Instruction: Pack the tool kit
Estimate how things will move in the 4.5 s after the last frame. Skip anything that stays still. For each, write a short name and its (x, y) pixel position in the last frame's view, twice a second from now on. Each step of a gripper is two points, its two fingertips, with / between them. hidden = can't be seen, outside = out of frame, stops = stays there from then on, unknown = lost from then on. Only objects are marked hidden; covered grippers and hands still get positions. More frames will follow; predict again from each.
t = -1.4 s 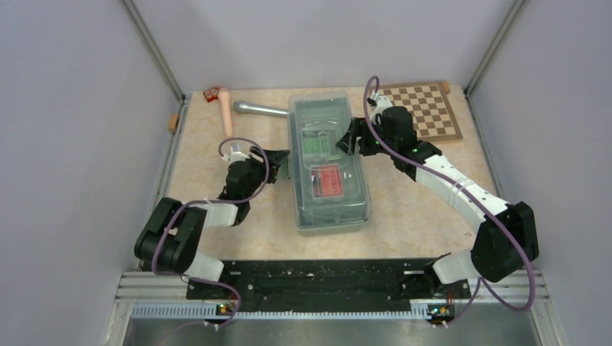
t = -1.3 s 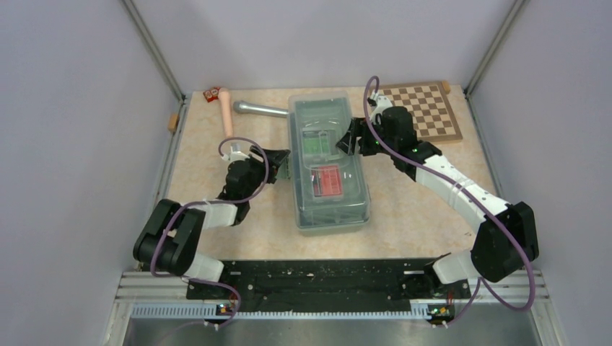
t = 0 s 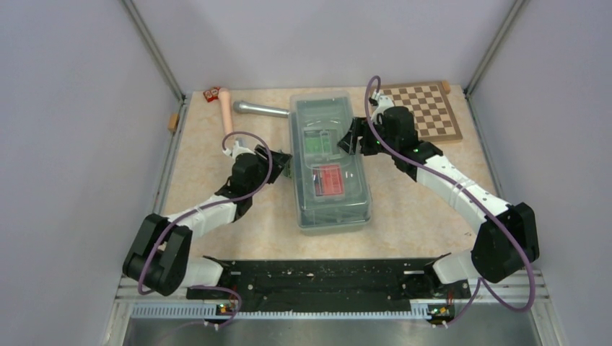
translucent green plastic toolbox: (330, 163) (331, 163) (336, 160) (341, 158) stops
robot's left gripper: (287, 165)/(293, 156) (287, 162)/(294, 153) (292, 160)/(298, 154) (299, 155)/(303, 147) (305, 159)/(307, 147) (295, 168)/(306, 153) (229, 149)/(254, 138) (161, 172)/(190, 156) (154, 188)/(180, 169) (168, 190)/(195, 172)
robot's right gripper: (339, 145)/(356, 143) (339, 144)/(357, 142) (343, 142)/(360, 141) (348, 138)/(366, 138) (350, 137)/(368, 137) (349, 137)/(371, 136) (377, 127)/(406, 124) (431, 149)/(468, 153) (447, 159)/(484, 167) (450, 159)/(487, 168)

